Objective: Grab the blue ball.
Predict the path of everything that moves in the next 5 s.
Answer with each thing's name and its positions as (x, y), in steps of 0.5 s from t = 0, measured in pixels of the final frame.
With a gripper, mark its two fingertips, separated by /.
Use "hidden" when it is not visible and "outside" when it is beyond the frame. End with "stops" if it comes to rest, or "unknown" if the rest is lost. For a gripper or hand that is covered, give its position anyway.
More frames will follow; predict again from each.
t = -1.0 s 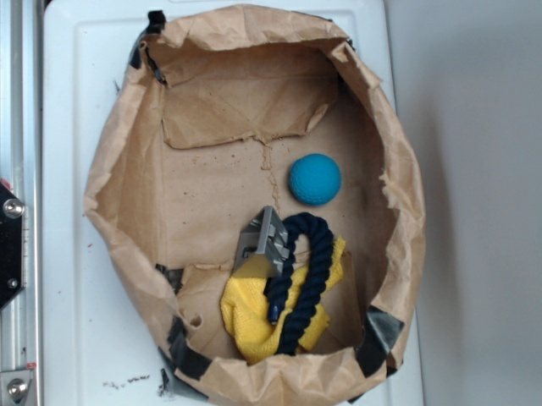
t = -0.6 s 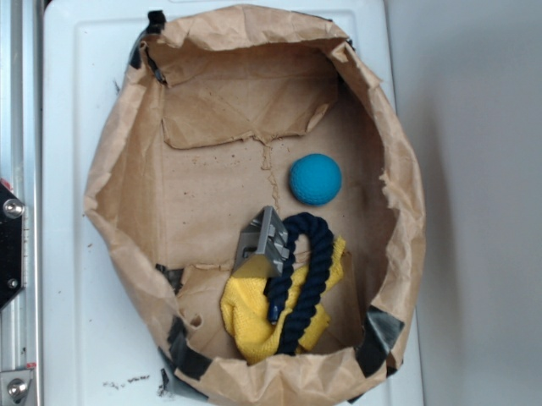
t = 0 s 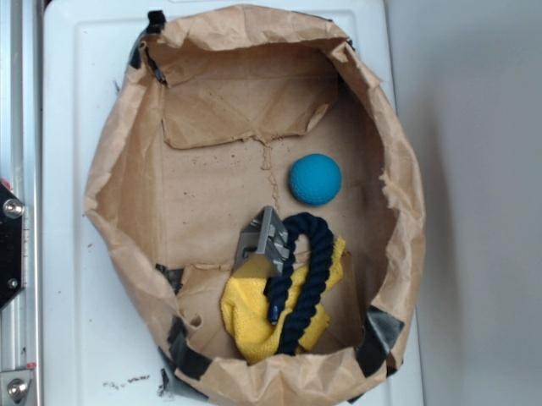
black robot gripper: outside (113, 240)/(45, 316) (235, 192)/(164, 265) (288, 165)/(216, 236) (295, 152)/(222, 220) (302, 139)/(229, 204) (326, 144)/(258, 199) (351, 144)/(290, 190) (360, 145)/(313, 184) (323, 155)/(276, 194) (285, 164)/(239, 204)

